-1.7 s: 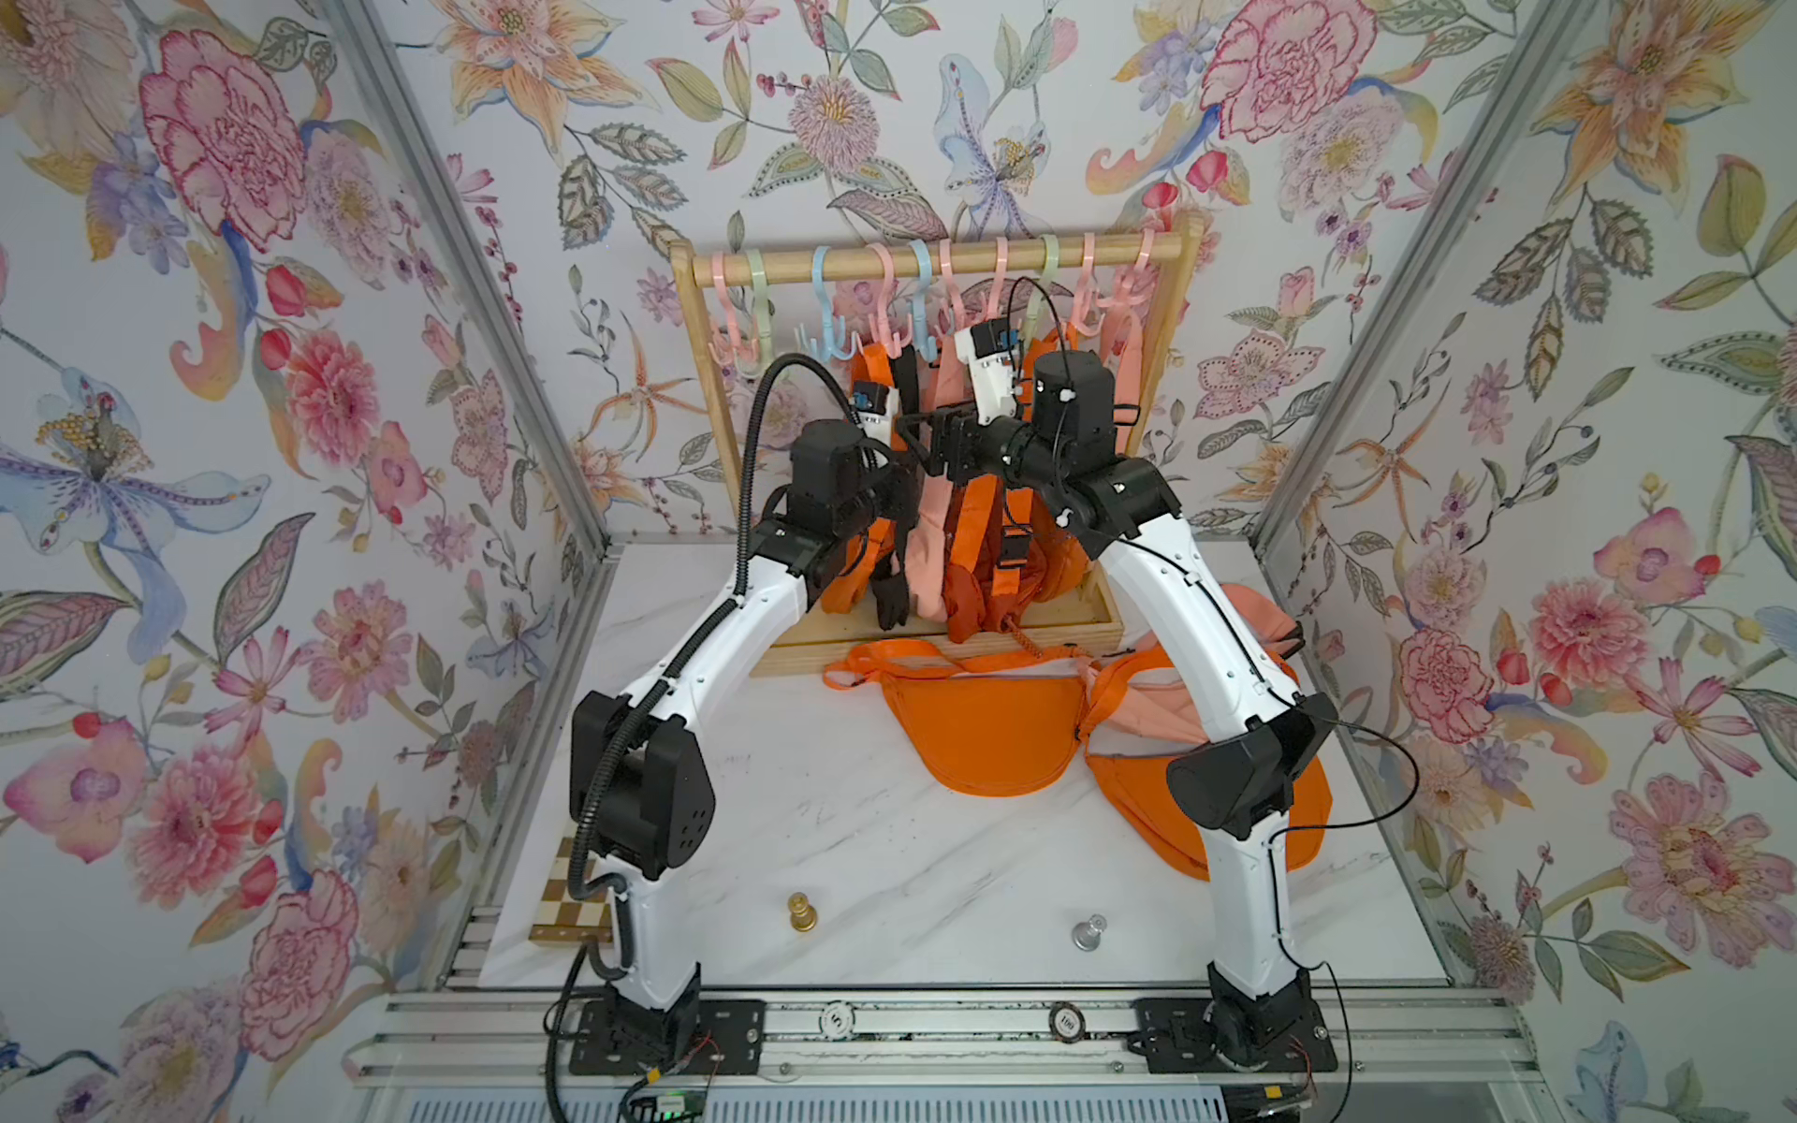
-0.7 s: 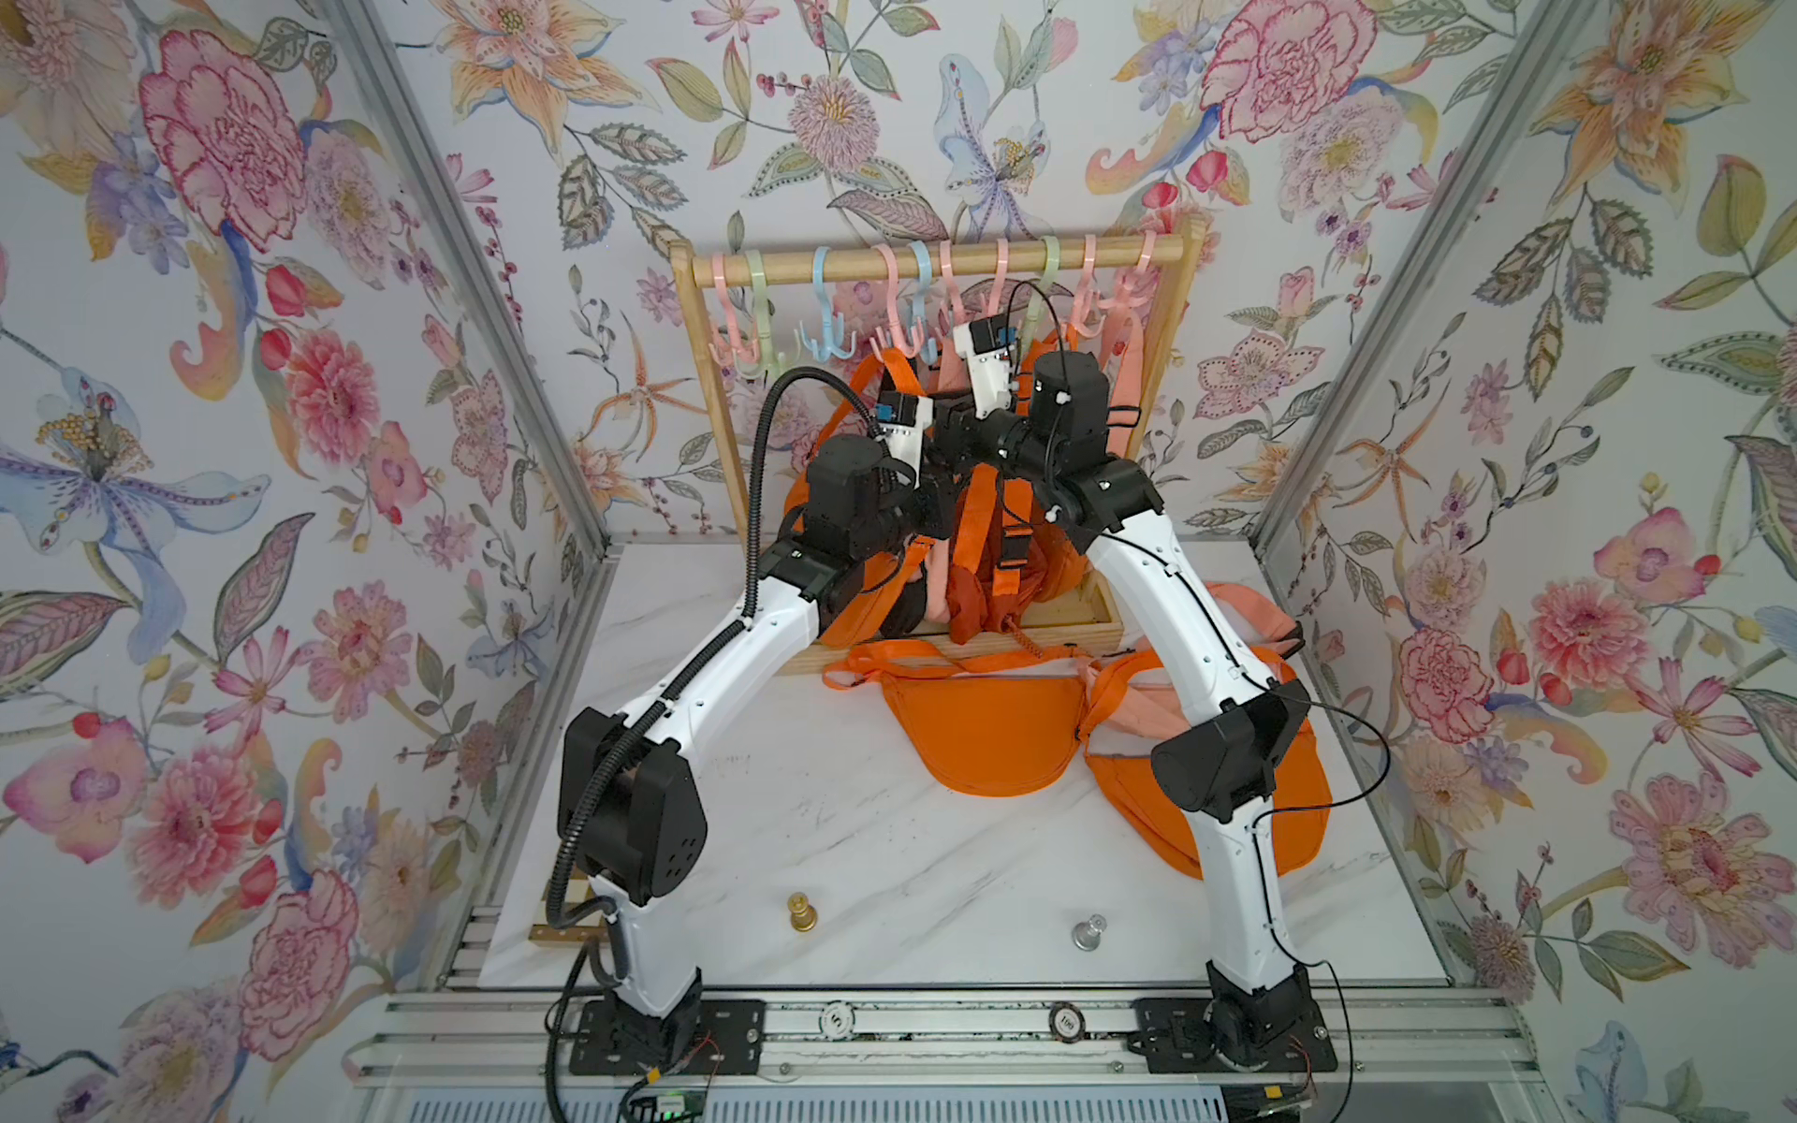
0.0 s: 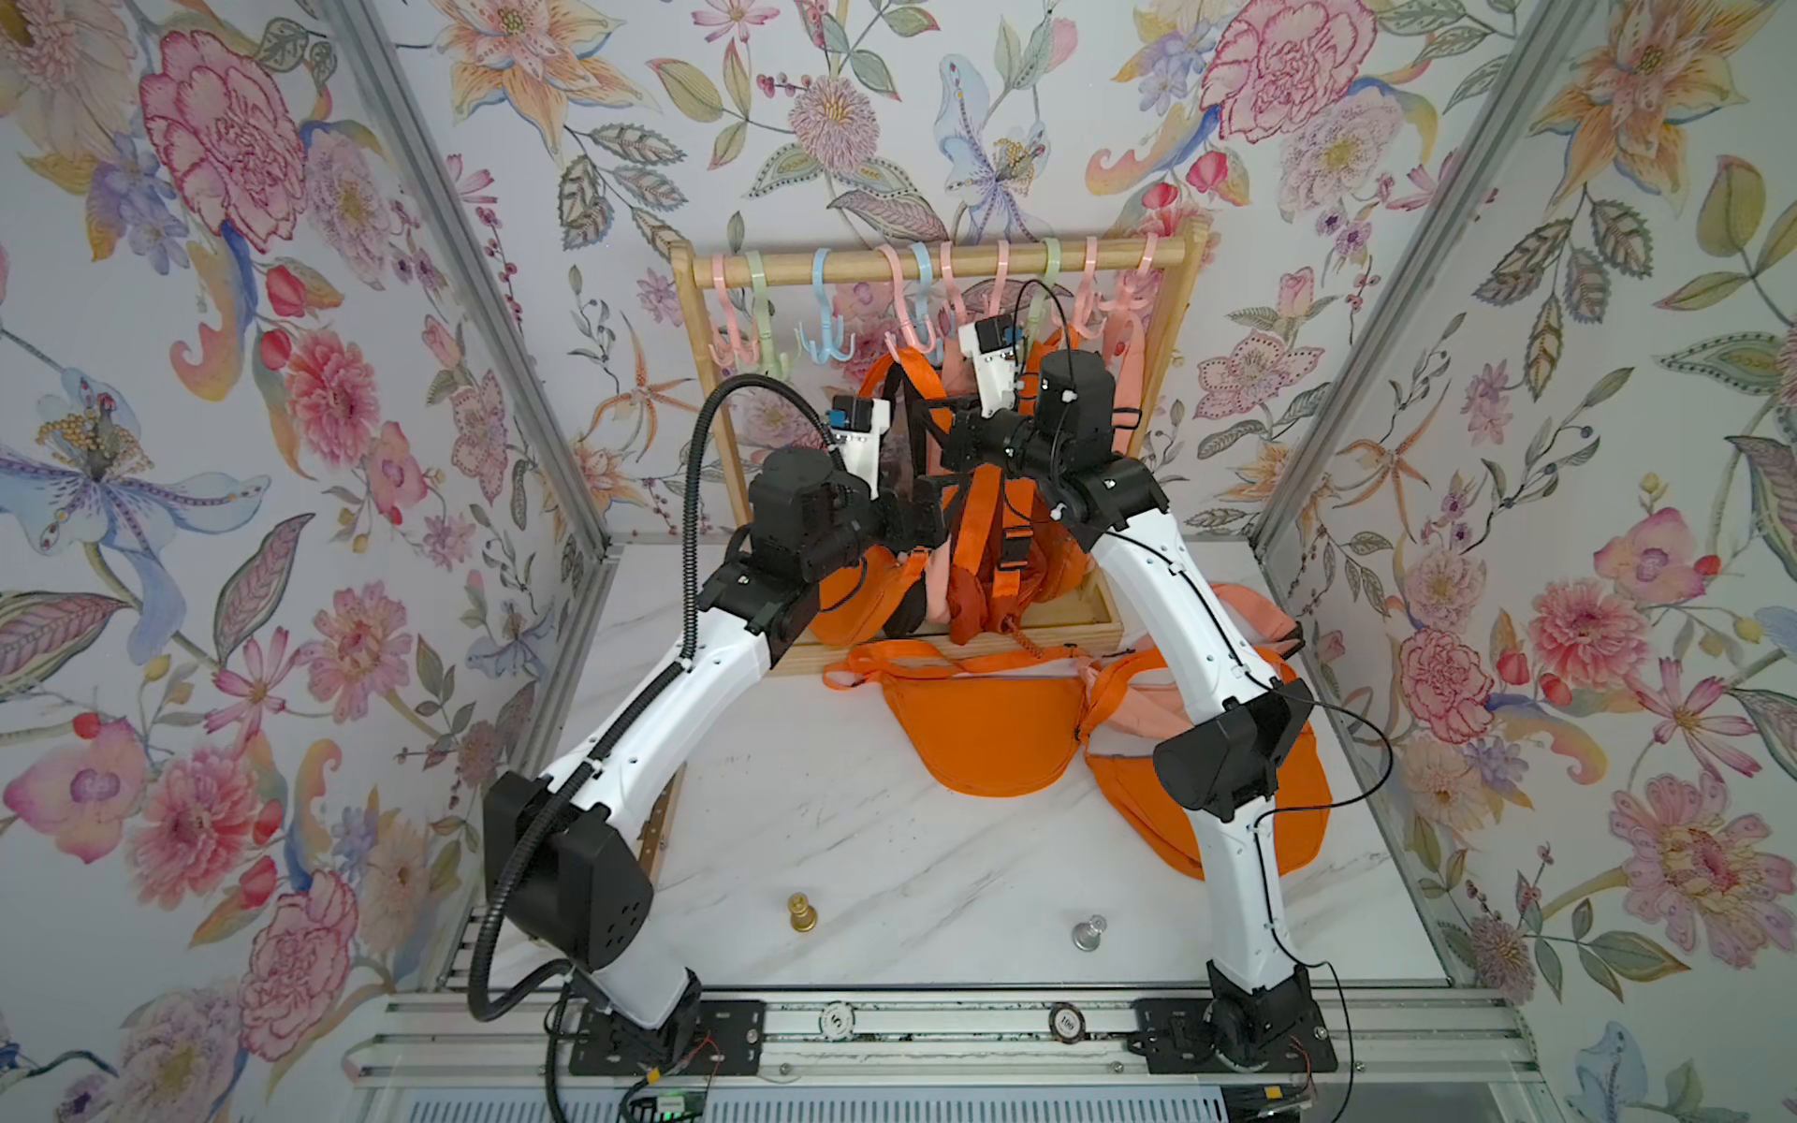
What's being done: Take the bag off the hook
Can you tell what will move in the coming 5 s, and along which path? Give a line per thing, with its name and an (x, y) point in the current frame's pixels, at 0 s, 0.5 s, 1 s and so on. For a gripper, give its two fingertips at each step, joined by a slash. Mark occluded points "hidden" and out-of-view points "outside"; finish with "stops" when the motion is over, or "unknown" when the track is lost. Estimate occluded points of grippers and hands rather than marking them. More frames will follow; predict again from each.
orange crescent bag: (854, 550) (856, 559) (859, 567) (867, 551) (874, 535) (880, 527) (873, 542) (862, 545) (867, 519) (874, 567) (906, 668)
robot's left gripper: (901, 468)/(965, 478) (823, 405)/(900, 419) (829, 366)/(899, 385) (866, 362)/(868, 363) (867, 320)/(868, 320) (872, 317)/(873, 317) (846, 356)/(848, 356) (839, 338)/(840, 338) (869, 319)/(870, 319) (810, 316)/(811, 315) (850, 467)/(850, 467)
robot's right gripper: (915, 406)/(916, 406) (950, 389)/(950, 388) (948, 389)/(949, 389) (946, 389)/(947, 389) (914, 371)/(915, 371) (922, 342)/(923, 342) (906, 386)/(907, 386) (925, 366)/(926, 366) (898, 351)/(898, 350) (901, 373)/(902, 373) (969, 471)/(970, 471)

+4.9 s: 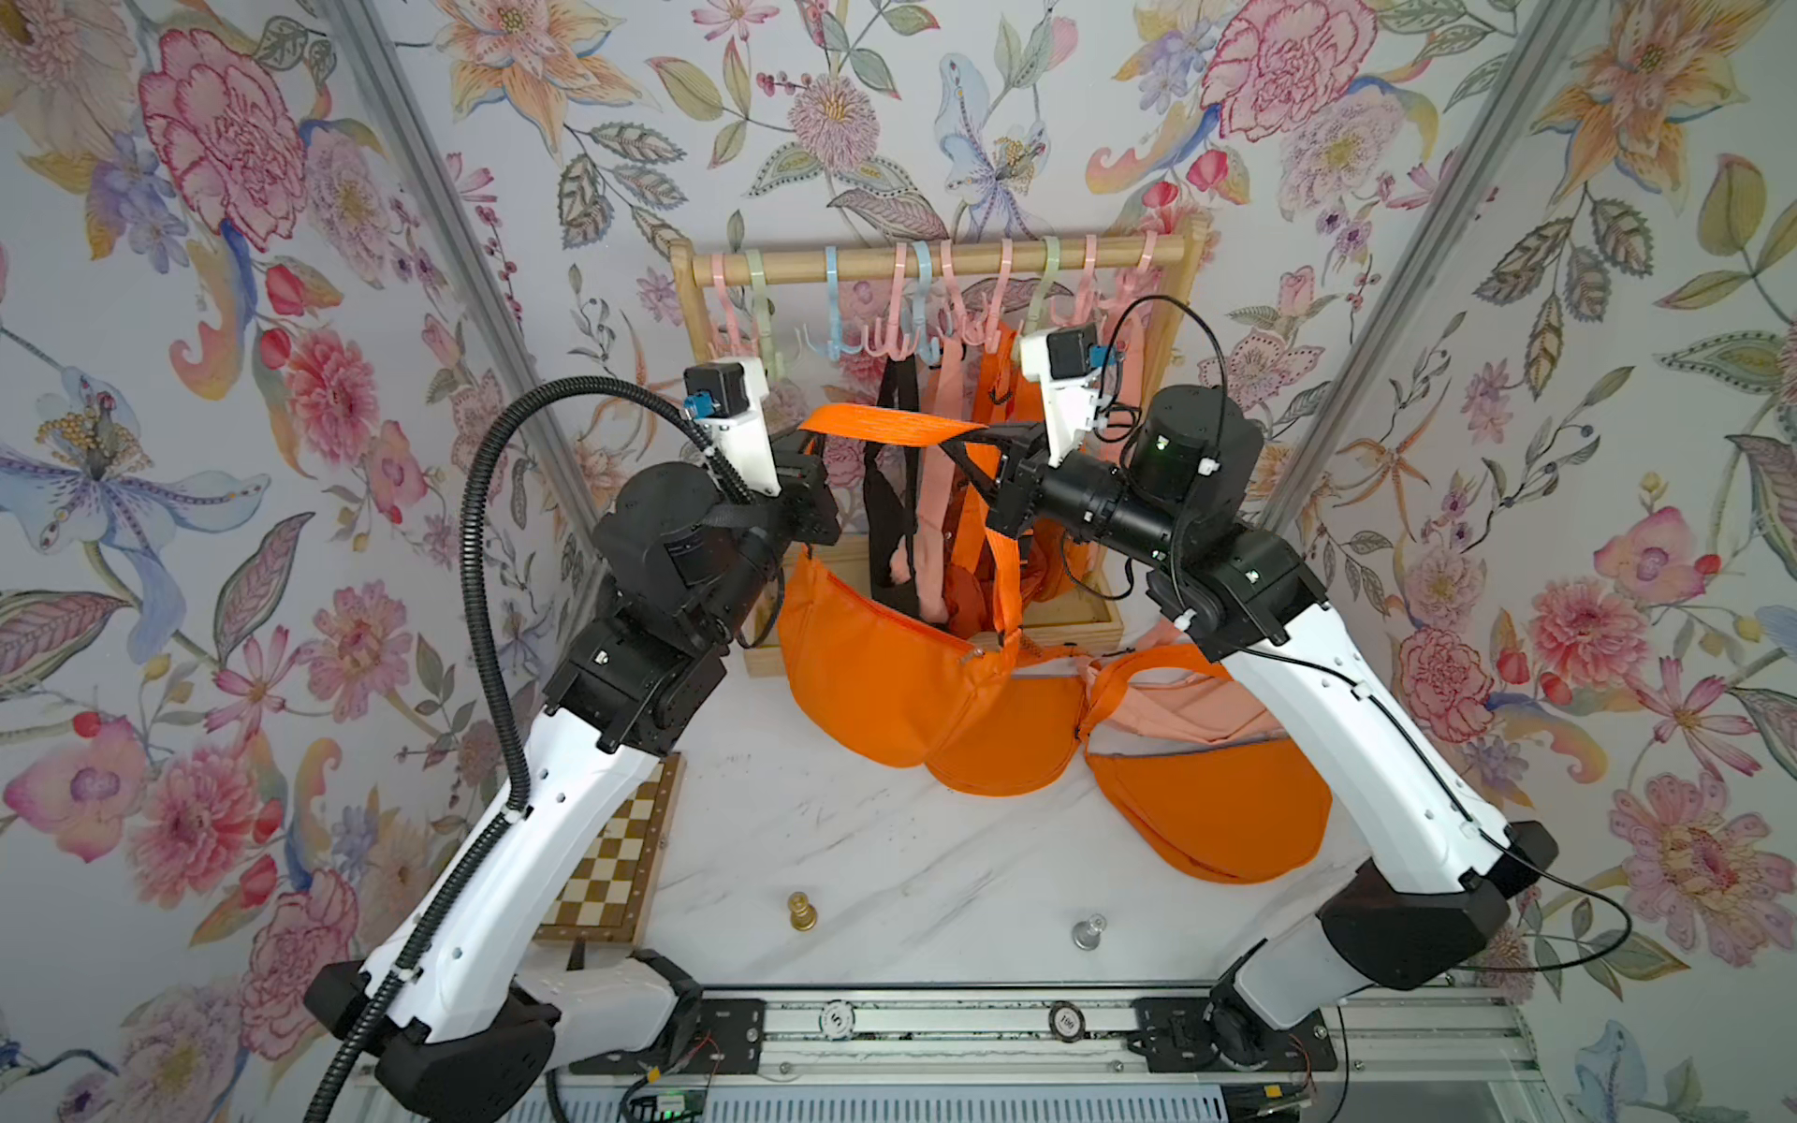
orange crescent bag: (893, 651) (961, 734) (1016, 811) (1015, 800) (1026, 753) (1028, 747) (1020, 748) (1005, 700) (1009, 672) (1019, 693) (1010, 691)
robot's left gripper: (820, 423)/(821, 424) (955, 599)/(956, 599) (966, 646)/(967, 646) (946, 636)/(947, 636) (972, 581)/(973, 581) (976, 563)/(977, 563) (962, 567)/(963, 567) (971, 531)/(972, 531) (977, 529)/(978, 529) (982, 541)/(983, 541) (965, 566)/(966, 567)
robot's right gripper: (943, 436)/(944, 435) (1069, 579)/(1070, 579) (1070, 628)/(1071, 628) (1032, 613)/(1033, 613) (1049, 554)/(1049, 554) (1060, 534)/(1061, 534) (1063, 550)/(1064, 550) (1084, 503)/(1084, 503) (1093, 504)/(1093, 504) (1103, 511)/(1104, 511) (1067, 557)/(1067, 558)

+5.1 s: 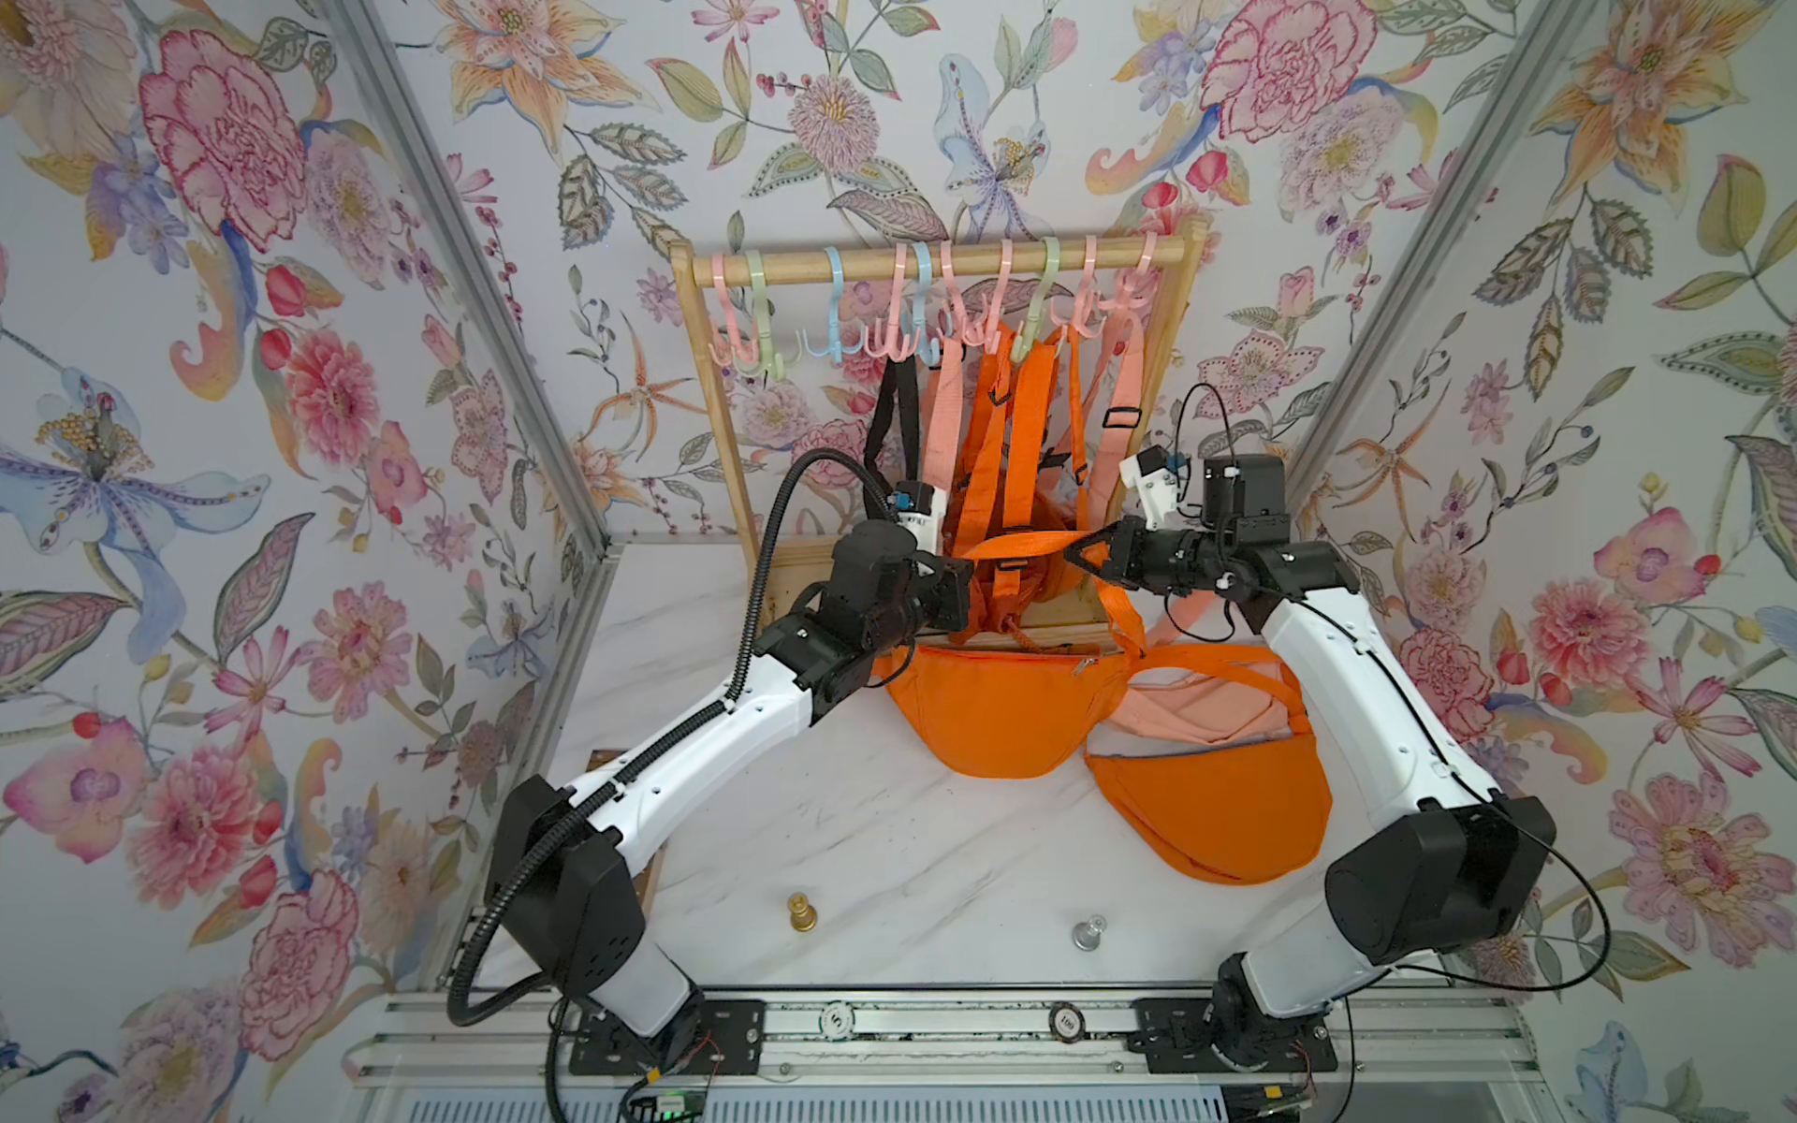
orange crescent bag: (1011, 691) (1021, 718) (1004, 722) (989, 725) (983, 730) stops
robot's left gripper: (967, 565)/(968, 565) (973, 552)/(974, 552) (957, 588)/(958, 588) (950, 633)/(950, 633) (920, 649)/(927, 649) (854, 649)/(906, 643) (810, 639)/(879, 625) (860, 504)/(936, 505) (884, 425)/(928, 428) (911, 387)/(916, 388) (926, 393)/(927, 393)
robot's right gripper: (1072, 551)/(1073, 551) (1098, 534)/(1099, 535) (1059, 578)/(1059, 578) (1050, 631)/(1051, 631) (1055, 648)/(1061, 648) (1065, 666)/(1108, 669) (1057, 685)/(1099, 685) (1009, 504)/(1027, 502) (960, 465)/(979, 462) (959, 432)/(983, 428) (908, 415)/(941, 407)

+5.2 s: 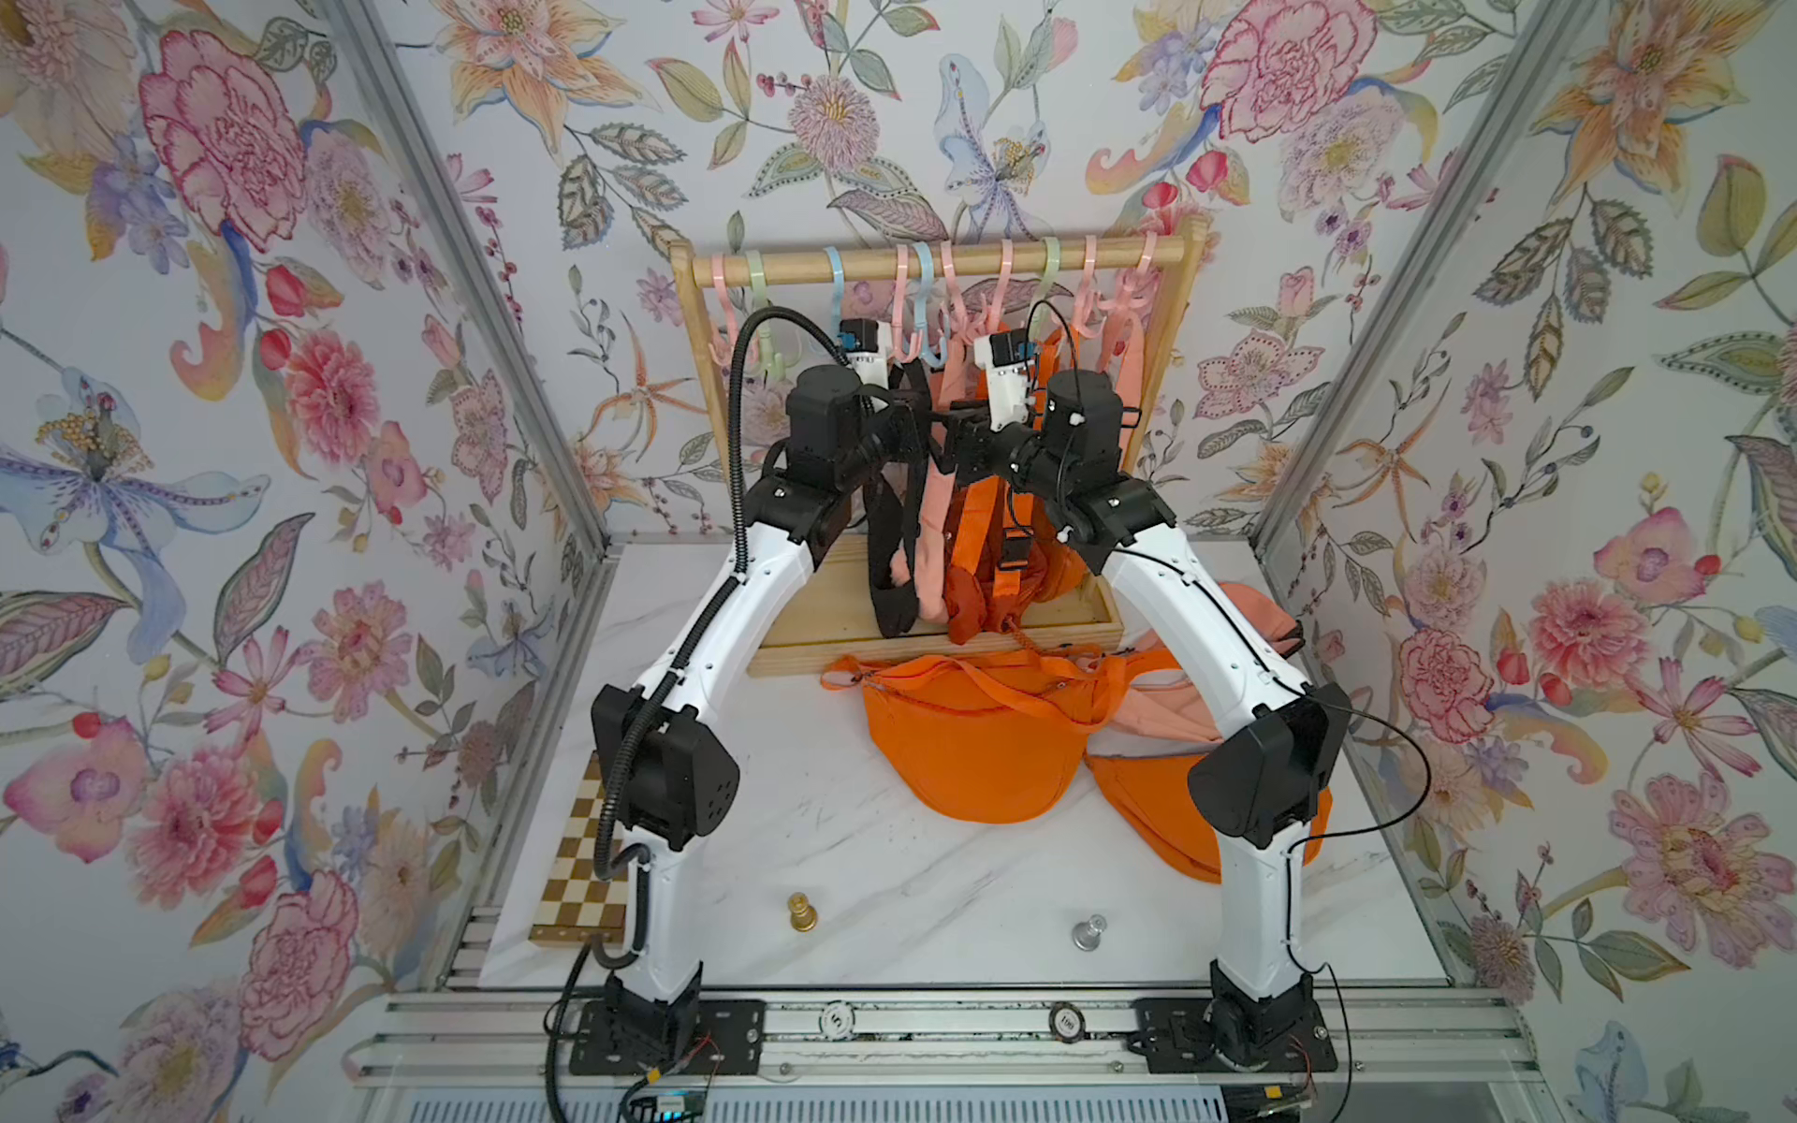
black crescent bag: (893, 511) (895, 511) (893, 511) (897, 518) (912, 544) (970, 556) (983, 563) (970, 567) (961, 556) (943, 550) (933, 560)
robot's left gripper: (928, 394)/(929, 394) (927, 401)/(928, 401) (927, 393)/(928, 393) (942, 400)/(943, 400) (889, 409)/(958, 405) (861, 378)/(935, 385) (867, 439)/(936, 454) (899, 399)/(969, 419) (942, 383)/(944, 383) (940, 347)/(942, 347) (892, 380)/(902, 381)
robot's right gripper: (911, 420)/(947, 409) (917, 440)/(963, 422) (912, 480)/(960, 461) (890, 445)/(918, 435) (970, 409)/(971, 409) (1012, 369)/(1013, 369) (1000, 389)/(1001, 389) (1001, 389)/(1002, 389) (999, 387)/(1000, 386) (946, 366)/(946, 366) (974, 390)/(975, 390)

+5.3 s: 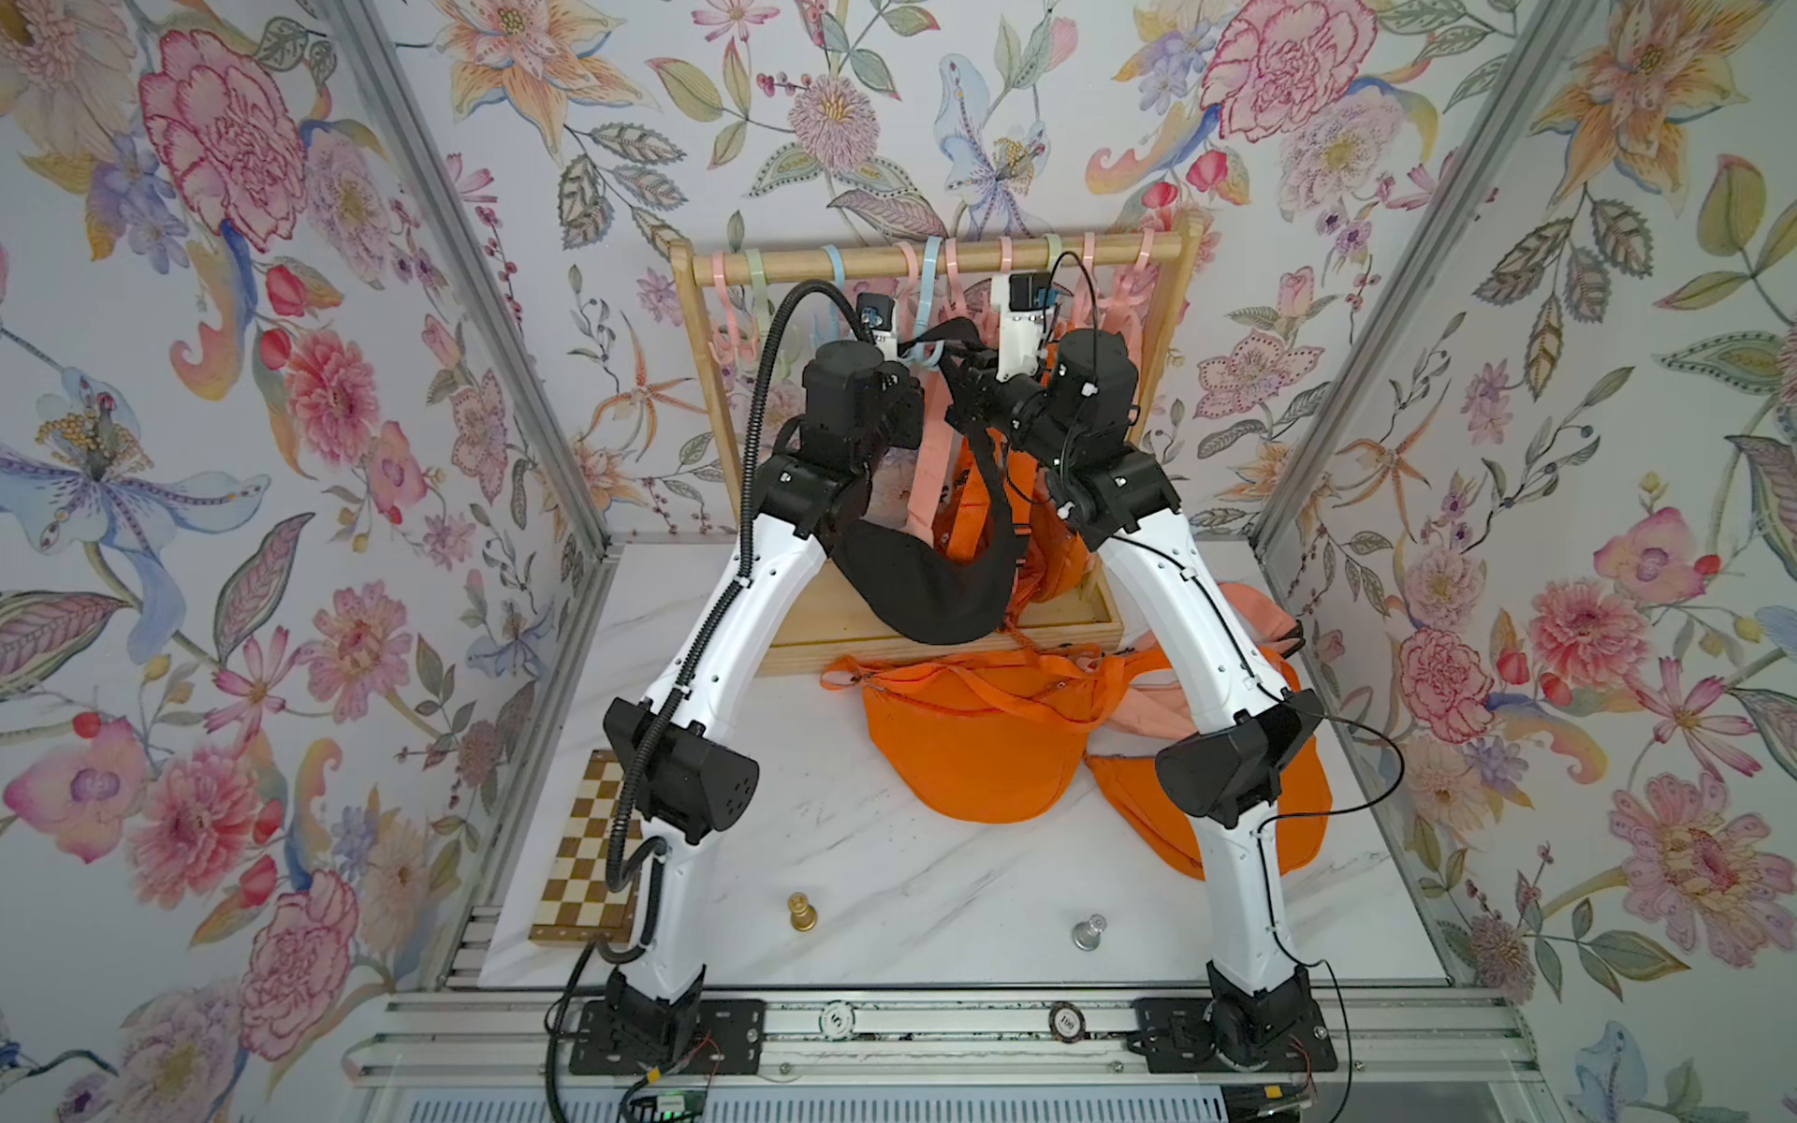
black crescent bag: (927, 550) (913, 556) (941, 554) (933, 543) (870, 517) (896, 522) (938, 569) (994, 725) (991, 774) (977, 787) (963, 799)
robot's left gripper: (889, 373)/(898, 374) (895, 364)/(930, 366) (870, 403)/(945, 412) (903, 424)/(904, 425) (903, 333)/(904, 334) (925, 394)/(926, 394) (933, 427)/(934, 427) (931, 583)/(932, 583) (912, 673)/(913, 673) (927, 640)/(928, 640) (915, 667)/(917, 667)
robot's right gripper: (938, 349)/(939, 349) (955, 349)/(956, 349) (1019, 345)/(1020, 346) (1008, 355)/(1009, 355) (960, 376)/(961, 376) (1007, 353)/(1008, 353) (1023, 415)/(1024, 415) (1092, 558)/(1093, 558) (1065, 667)/(1066, 667) (1096, 633)/(1097, 633) (1089, 657)/(1089, 657)

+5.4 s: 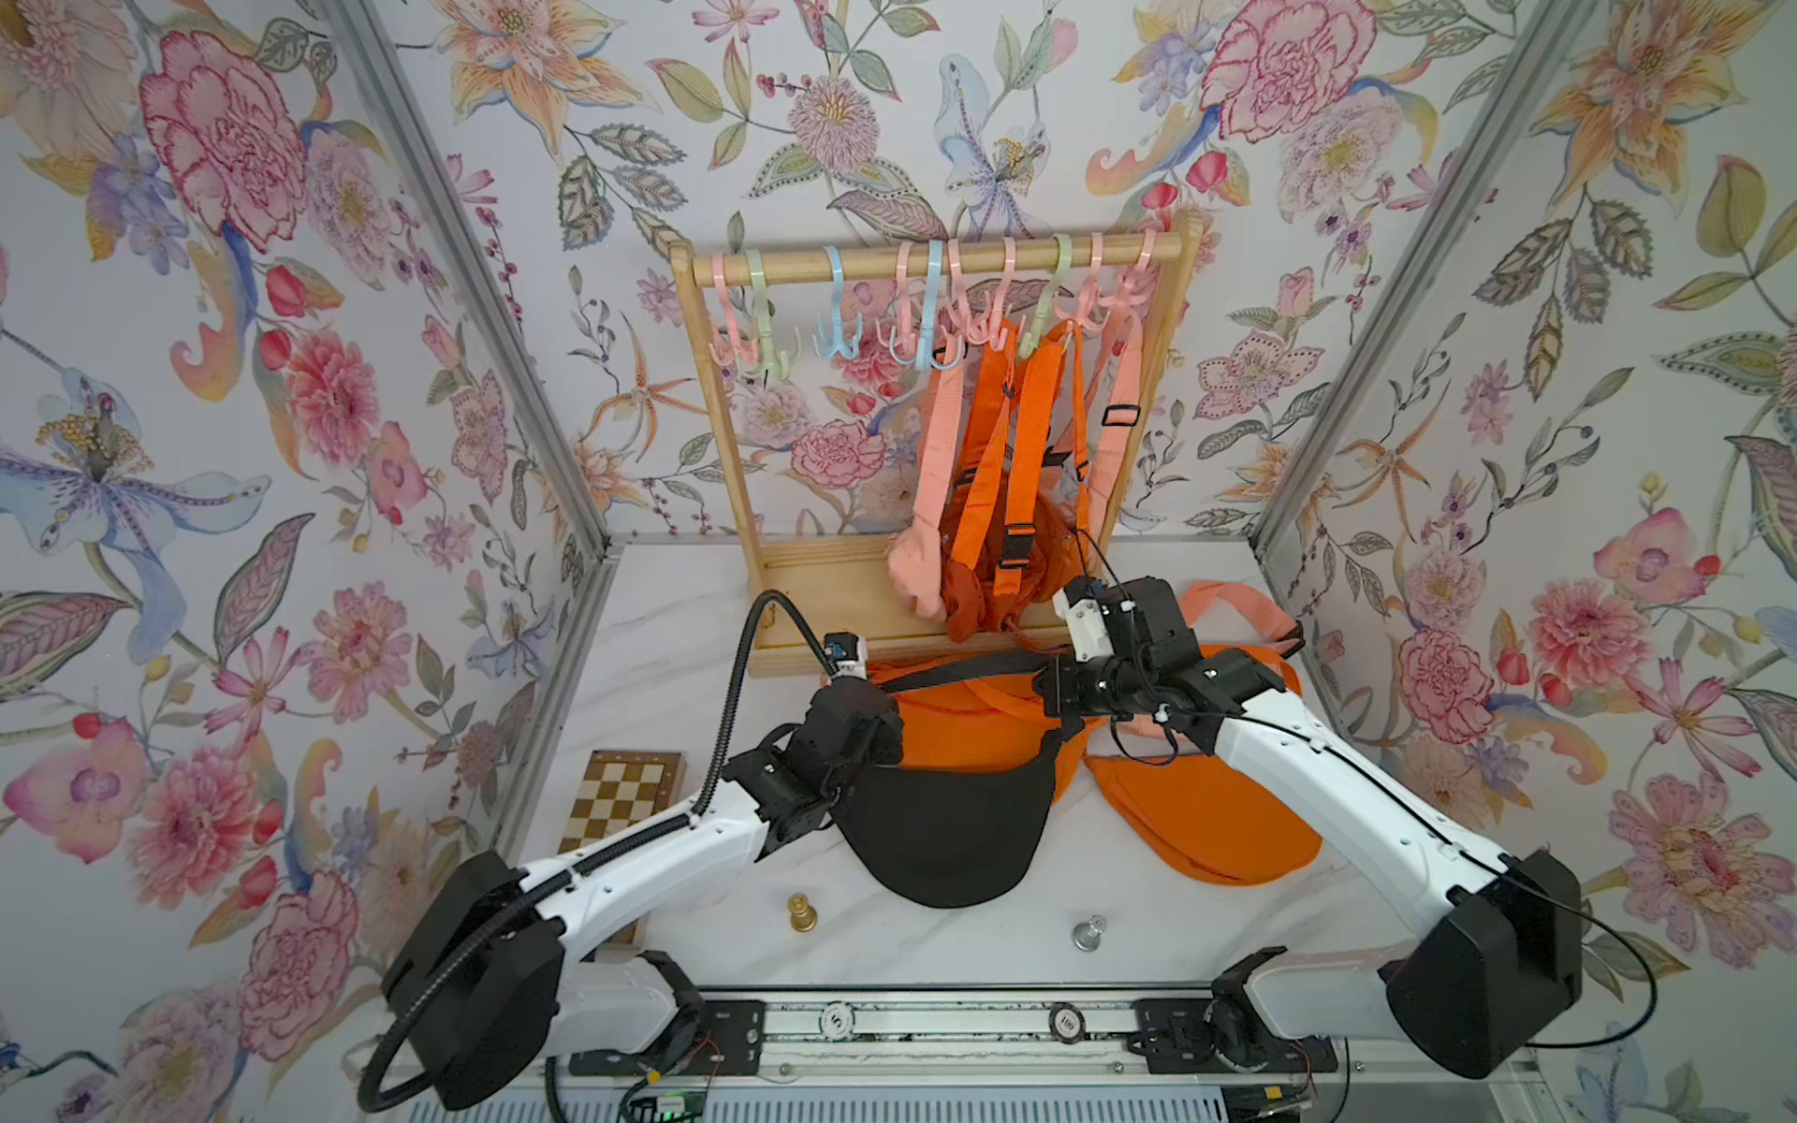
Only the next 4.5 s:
black crescent bag: (952, 809) (968, 825) (985, 841) (992, 849) stops
pink waist bag: (924, 519) (924, 519) (924, 519) (924, 519) (924, 519) (923, 520) (921, 525) (952, 536) (973, 555) (1002, 553)
robot's left gripper: (882, 702)/(883, 702) (903, 686)/(903, 686) (905, 711)/(908, 711) (909, 688)/(948, 687) (875, 567)/(950, 567) (891, 449)/(966, 461) (934, 435)/(957, 440) (1017, 461)/(1018, 461) (1005, 467)/(1052, 482) (940, 384)/(1012, 403)
robot's right gripper: (1036, 682)/(1037, 682) (1024, 691)/(1025, 690) (1024, 717)/(1025, 717) (1032, 700)/(1065, 698) (1055, 592)/(1096, 592) (1037, 461)/(1042, 461) (947, 419)/(985, 414) (961, 402)/(998, 401) (1009, 391)/(1010, 391) (1063, 371)/(1064, 371)

